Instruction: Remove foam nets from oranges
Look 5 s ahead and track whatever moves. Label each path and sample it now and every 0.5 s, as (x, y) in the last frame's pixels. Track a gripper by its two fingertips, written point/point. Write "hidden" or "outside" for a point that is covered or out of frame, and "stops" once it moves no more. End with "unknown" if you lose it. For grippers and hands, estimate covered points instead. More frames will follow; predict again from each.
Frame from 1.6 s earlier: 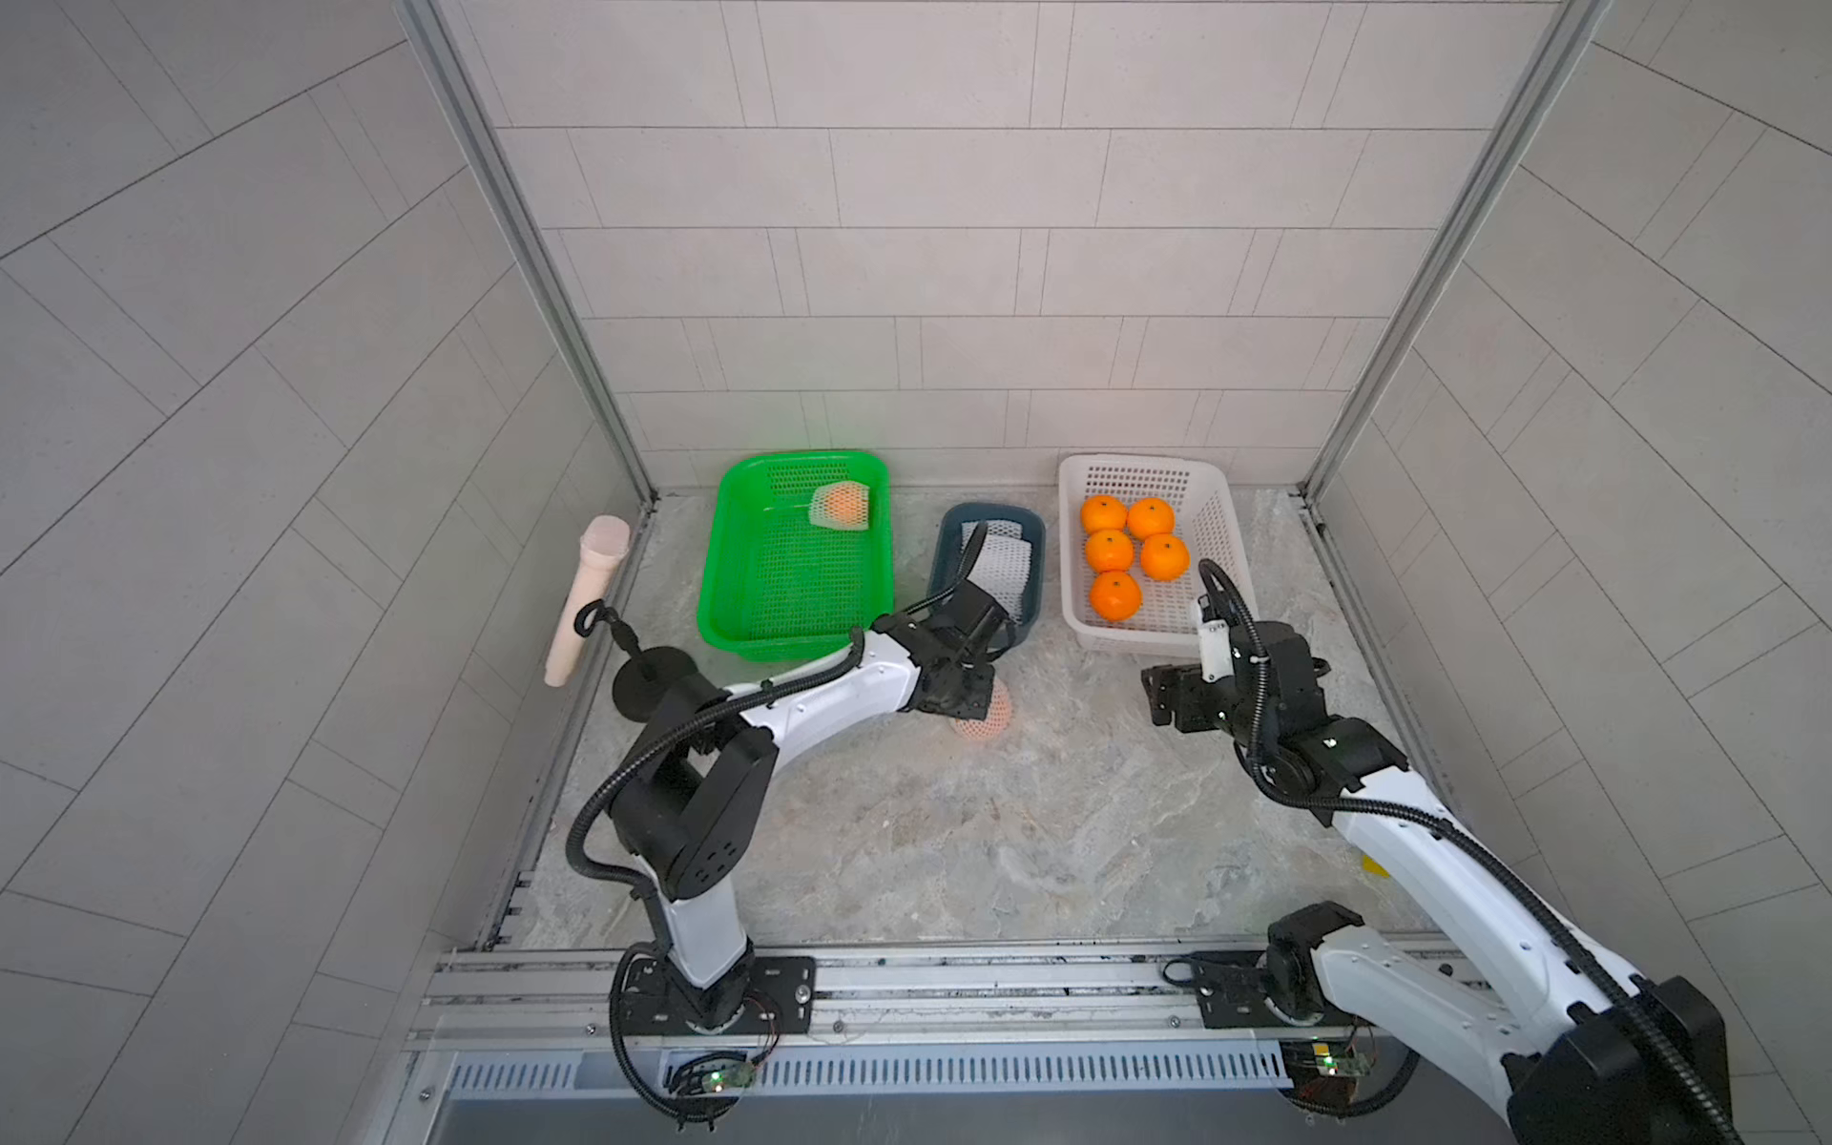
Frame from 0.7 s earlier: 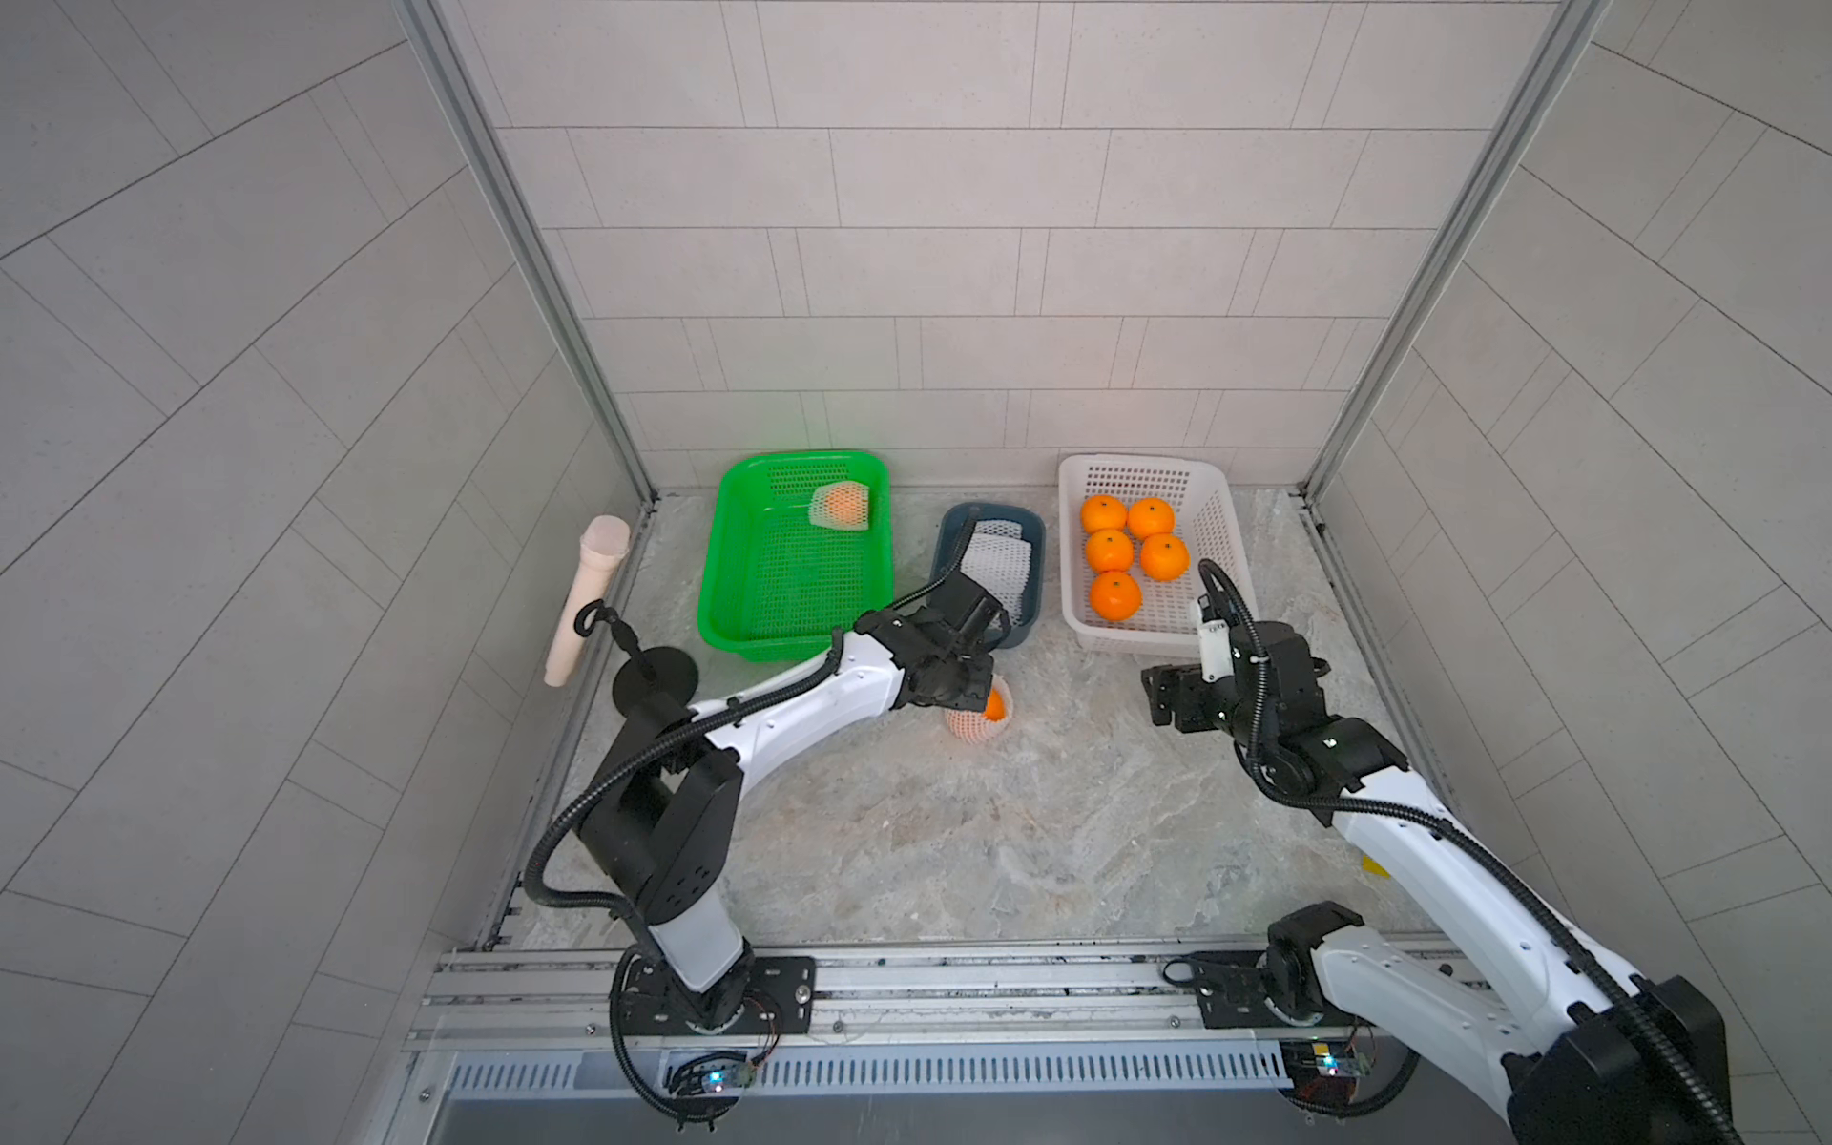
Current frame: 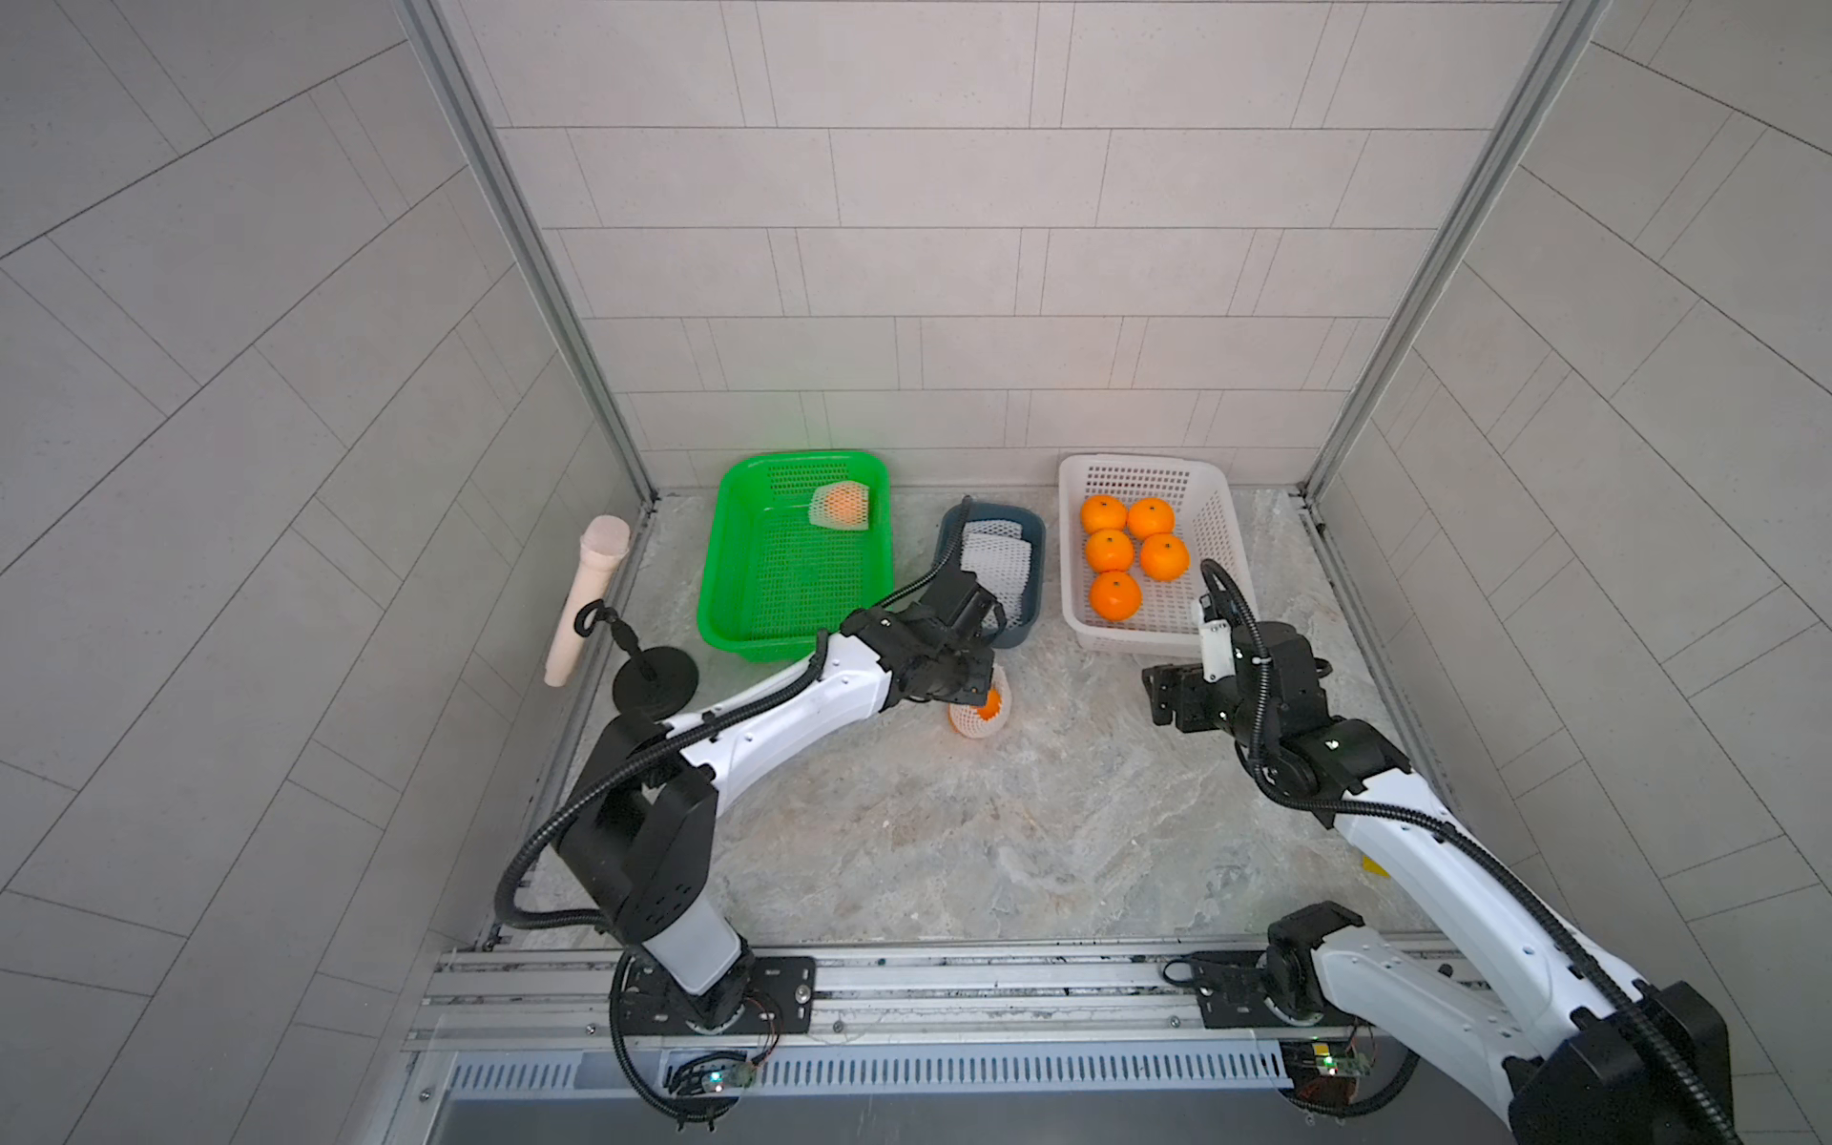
white foam net: (979, 696) (984, 645) (989, 600) stops
left gripper: (979, 698)/(985, 687) (977, 648)/(985, 638) (980, 600)/(989, 593) (997, 570)/(1006, 571) (997, 573)/(1005, 576) (992, 582)/(1000, 582) (989, 584)/(997, 584) (988, 588)/(996, 588) (985, 597)/(994, 597) stops

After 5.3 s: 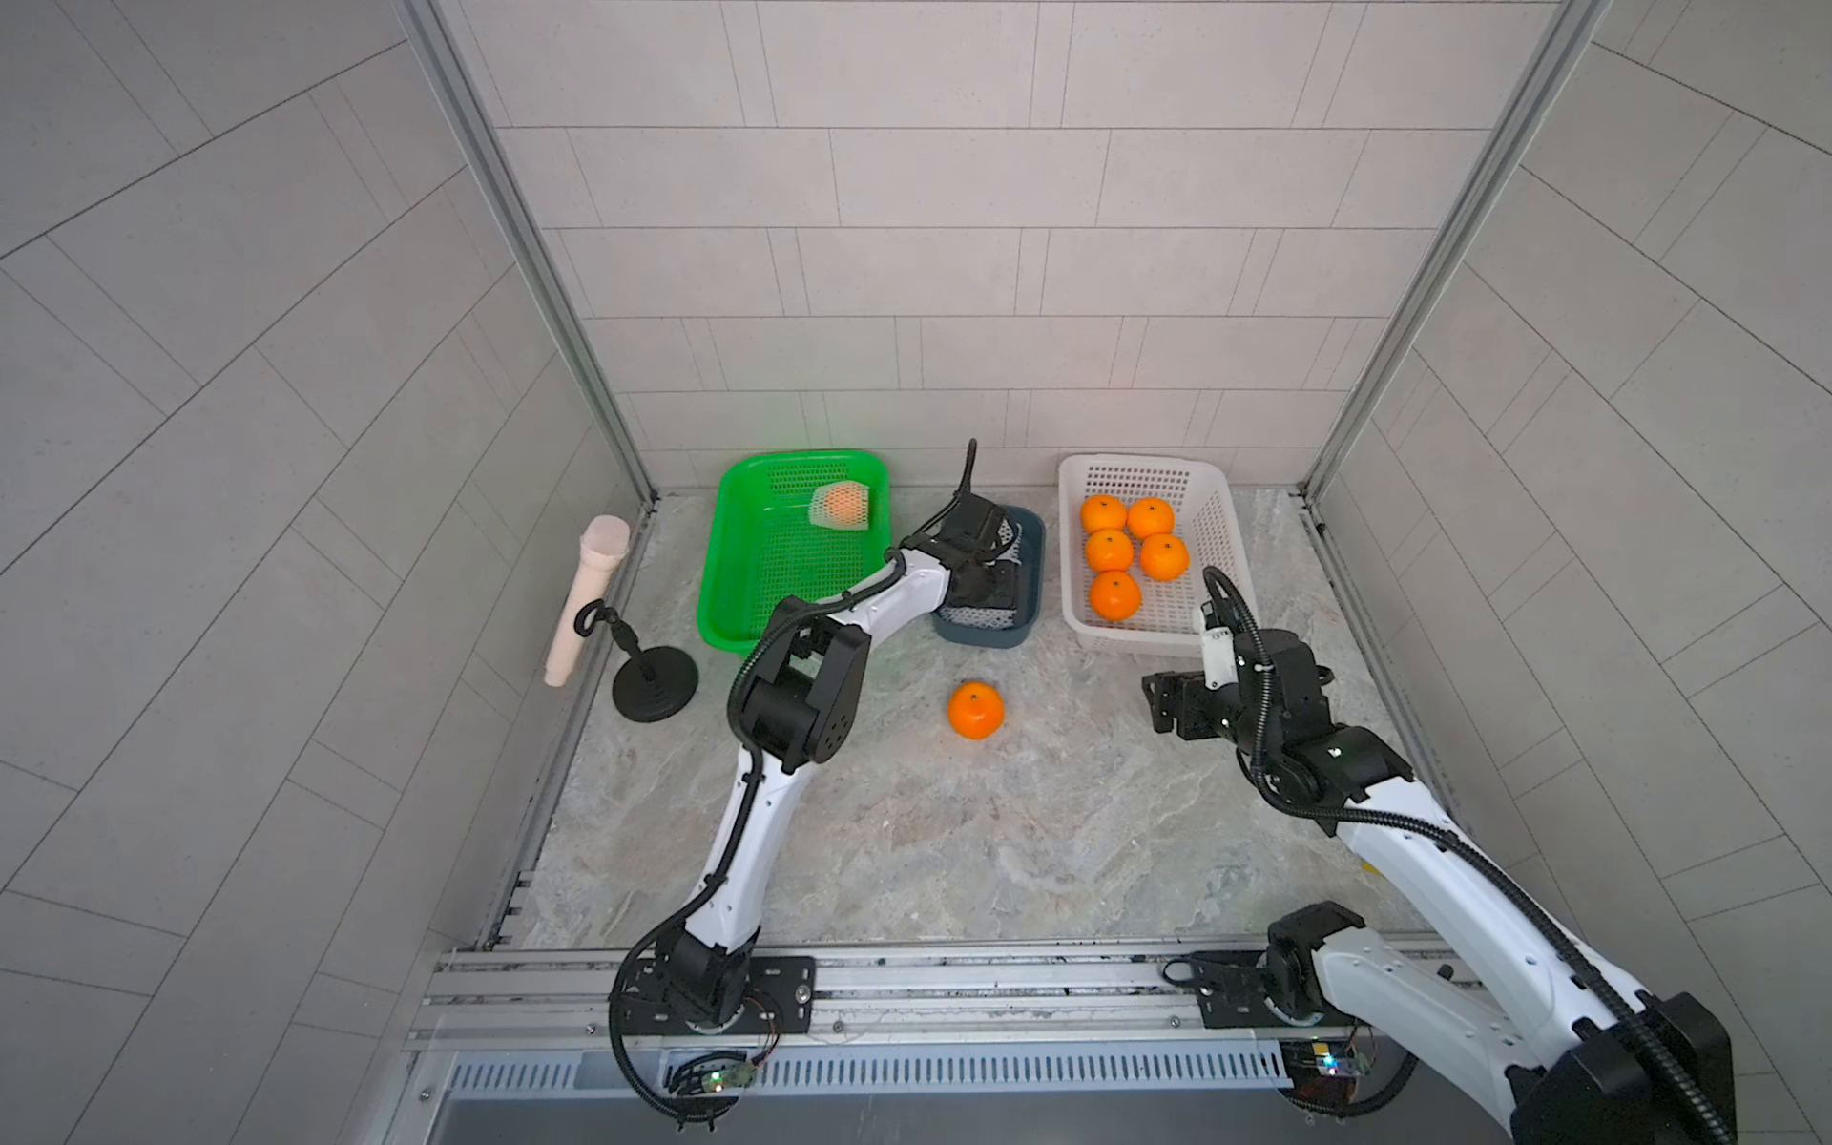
left gripper: (979, 601)/(1005, 598) (967, 599)/(1011, 596) (967, 589)/(1011, 586) (963, 594)/(1006, 584) (943, 633)/(970, 600) (900, 688)/(928, 641) (865, 727)/(890, 678) (842, 736)/(870, 687) (827, 744)/(853, 701) stops
right gripper: (1159, 730)/(1145, 678) (1159, 730)/(1145, 678) (1160, 729)/(1146, 678) (1160, 728)/(1145, 677) (1151, 735)/(1132, 684) (1102, 751)/(1081, 705) (1045, 767)/(1022, 724) (988, 759)/(970, 710) (965, 753)/(948, 707) stops

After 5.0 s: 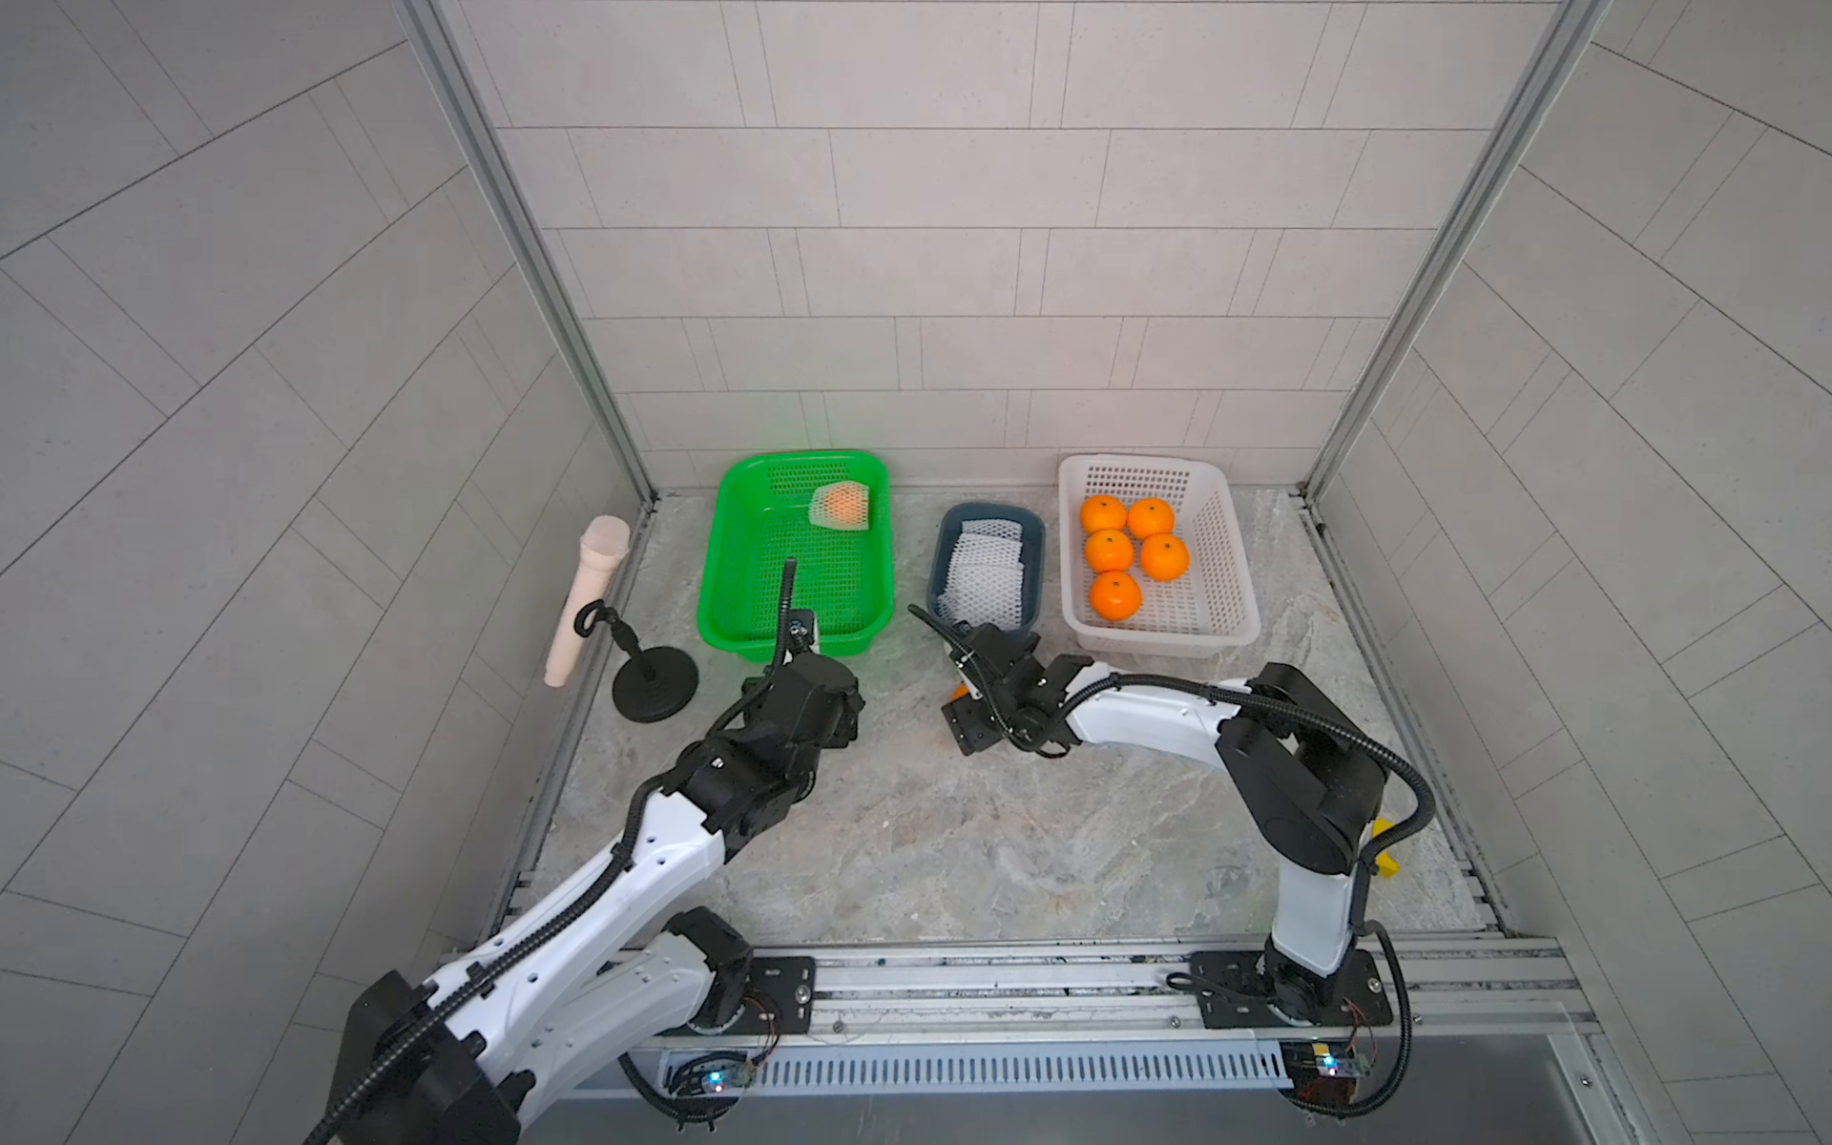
orange: (976, 707) (1042, 623) (1117, 586) (1187, 583) (1177, 601) (1174, 601) (1174, 601) (1174, 601) hidden (1174, 601) (1174, 601)
left gripper: (839, 744)/(859, 698) (859, 740)/(869, 686) (873, 735)/(879, 678) (882, 731)/(888, 673) (887, 736)/(890, 678) (887, 744)/(893, 687) (888, 744)/(894, 687) (882, 693)/(883, 637) (866, 609)/(860, 558) (850, 541)/(844, 495) (855, 522)/(852, 481)
right gripper: (965, 747)/(948, 707) (1032, 667)/(1019, 625) (1102, 620)/(1095, 577) (1164, 599)/(1161, 557) (1154, 607)/(1151, 567) (1145, 610)/(1145, 567) (1156, 610)/(1155, 563) (1148, 624)/(1144, 574) (1134, 674)/(1123, 623) (1154, 721)/(1136, 670) (1147, 722)/(1132, 671)

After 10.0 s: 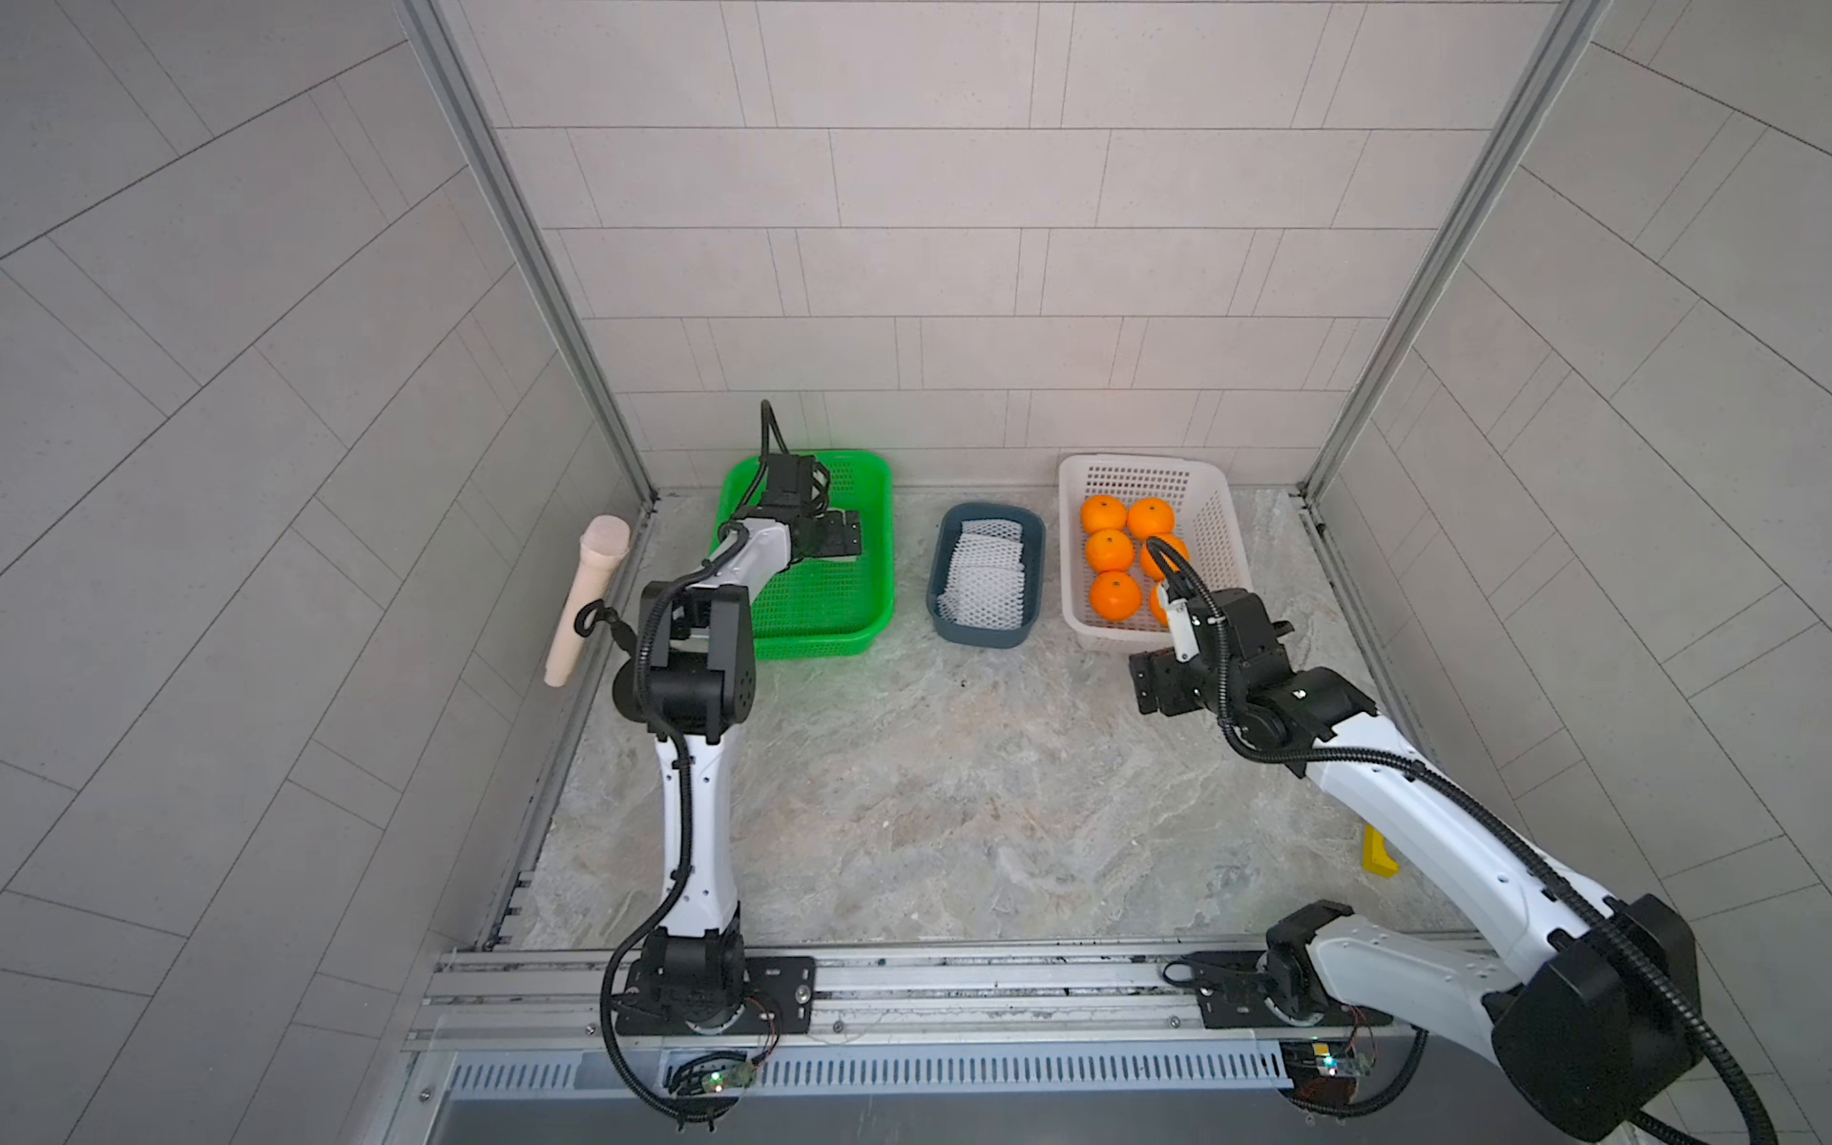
left gripper: (856, 552)/(856, 515) (860, 540)/(858, 501) (865, 538)/(862, 504) (862, 539)/(862, 502) (855, 545)/(856, 510) (853, 534)/(854, 498) (871, 551)/(872, 512) (929, 643)/(936, 603) (988, 717)/(1001, 678) (1005, 741)/(1013, 698) (1013, 741)/(1022, 698)

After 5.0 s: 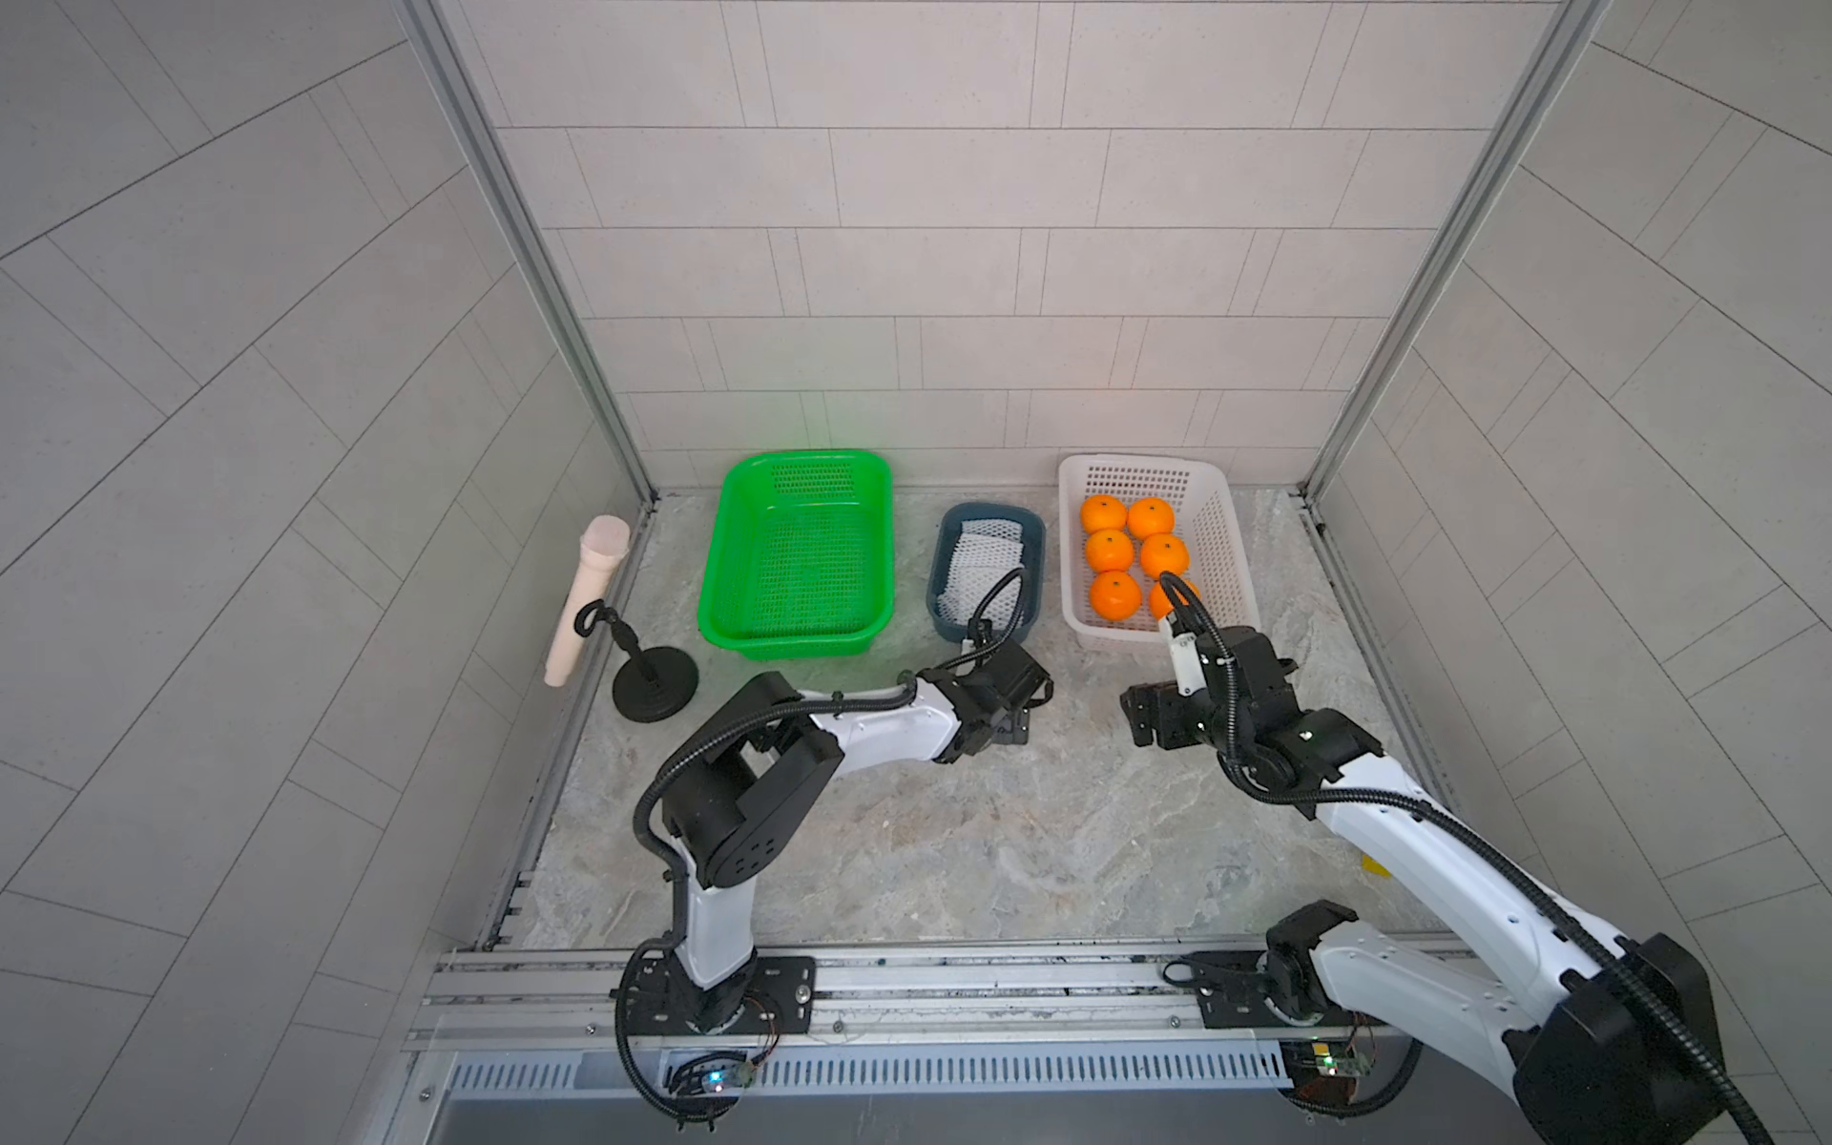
left gripper: (1013, 741)/(1022, 698) (1016, 741)/(1025, 698) (1013, 730)/(1025, 687) (978, 723)/(982, 675) (977, 710)/(980, 684) (969, 703)/(971, 688) (957, 699)/(957, 690) stops
right gripper: (1139, 744)/(1125, 693) (1139, 744)/(1125, 693) (1139, 744)/(1125, 693) (1115, 749)/(1096, 702) (1104, 750)/(1084, 706) (1085, 745)/(1066, 705) (1063, 739)/(1046, 702) (1022, 725)/(1011, 691) (993, 716)/(985, 683) stops

